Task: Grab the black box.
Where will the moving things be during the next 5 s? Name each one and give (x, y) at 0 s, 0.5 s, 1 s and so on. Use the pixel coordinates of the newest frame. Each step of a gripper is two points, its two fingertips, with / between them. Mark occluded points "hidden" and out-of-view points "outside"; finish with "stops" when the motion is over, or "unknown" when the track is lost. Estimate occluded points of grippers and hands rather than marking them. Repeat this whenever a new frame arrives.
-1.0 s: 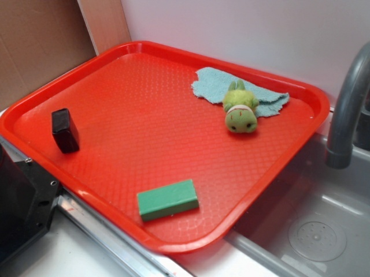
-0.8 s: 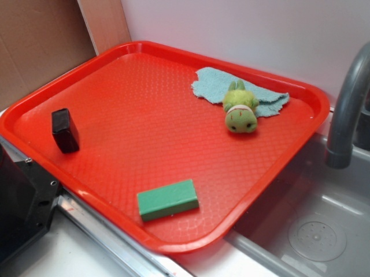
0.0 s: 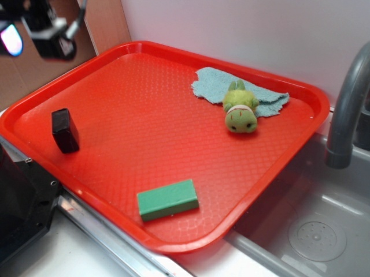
black box: (65, 130) (65, 130) (66, 131) (59, 139) (49, 132) (39, 87) (39, 25) (63, 108) (68, 125) stops
robot's right gripper: (20, 53)/(63, 55) (4, 90)/(48, 92) (37, 110)/(75, 111) (45, 132)/(84, 128) (41, 126)/(76, 126) (28, 58)/(56, 54) (34, 8)/(58, 1) outside (29, 40)/(60, 41) (51, 77)/(78, 88) (47, 113)/(74, 126)

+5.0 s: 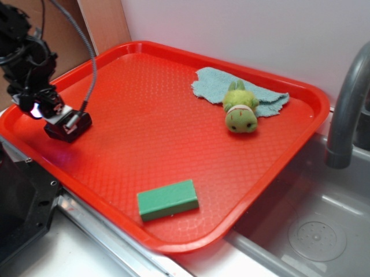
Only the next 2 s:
black box: (68, 125) (71, 113) (72, 113) (78, 107) (109, 81)
robot's right gripper: (47, 113)/(74, 126) (50, 119)/(75, 131) (50, 115)/(74, 127) (51, 115)/(74, 127) (87, 100)/(110, 110)

